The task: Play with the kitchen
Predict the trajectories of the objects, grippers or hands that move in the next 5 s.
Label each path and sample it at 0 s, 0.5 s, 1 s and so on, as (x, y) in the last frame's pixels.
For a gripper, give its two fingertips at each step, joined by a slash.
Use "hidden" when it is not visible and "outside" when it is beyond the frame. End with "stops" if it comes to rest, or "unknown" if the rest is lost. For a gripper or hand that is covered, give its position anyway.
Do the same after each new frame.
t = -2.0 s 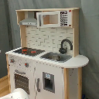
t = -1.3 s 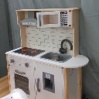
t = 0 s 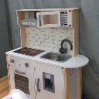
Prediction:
white robot gripper: outside outside (0, 63)/(6, 66) (0, 62)/(7, 67) (0, 62)/(8, 68) (1, 62)/(8, 70) (1, 61)/(8, 69) (3, 59)/(9, 68) (6, 59)/(12, 68) (10, 58)/(14, 66) (11, 58)/(16, 65)

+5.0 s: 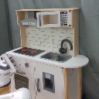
white robot gripper: (11, 58)/(16, 65) (12, 58)/(15, 65) (12, 59)/(14, 62) (12, 59)/(14, 62) (11, 60)/(14, 61) (11, 60)/(14, 61) (11, 60)/(14, 61) (11, 60)/(14, 60) stops

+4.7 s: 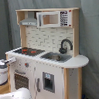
white robot gripper: (11, 61)/(14, 60) (10, 61)/(14, 60) (9, 60)/(15, 61) (6, 61)/(15, 62) (1, 63)/(11, 66) (2, 66)/(10, 70) (2, 64)/(9, 70) (1, 63)/(7, 70) (0, 64)/(6, 72) (1, 65)/(7, 74) (2, 65)/(7, 75)

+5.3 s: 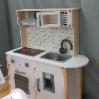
white oven door with window and grey handle: (22, 85) (22, 85) (22, 85) (22, 85) (22, 85) (22, 85) (22, 85) (22, 85) (22, 85) (21, 85) (20, 86)
white robot gripper: (2, 66)/(7, 76) (3, 66)/(7, 77) (7, 68)/(9, 79) (11, 69)/(13, 80) (16, 70)/(17, 81) (20, 71)/(20, 82) (23, 70)/(23, 81) (24, 70)/(24, 78) (24, 70)/(24, 74) (23, 72)/(23, 75) (22, 74)/(22, 76)

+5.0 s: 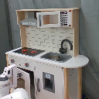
white oven door with window and grey handle: (20, 86) (19, 86) (18, 86) (16, 87) (15, 87) (16, 87) (19, 86) stops
white robot gripper: (22, 74)/(22, 76) (20, 74)/(20, 76) (19, 75)/(19, 77) (16, 75)/(16, 77) (14, 75)/(14, 77) (13, 74)/(14, 78) (13, 70)/(13, 80) (11, 65)/(12, 75) (10, 60)/(11, 71) (9, 56)/(10, 67) (8, 53)/(10, 65)

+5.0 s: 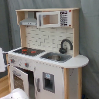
white robot gripper: (8, 53)/(10, 65) (8, 52)/(10, 63) (8, 50)/(11, 61) (8, 49)/(11, 59) (8, 50)/(10, 59) (8, 51)/(10, 60) (9, 53)/(11, 60) (10, 55)/(12, 62) (12, 59)/(13, 65) (13, 61)/(16, 66) (14, 62)/(19, 68)

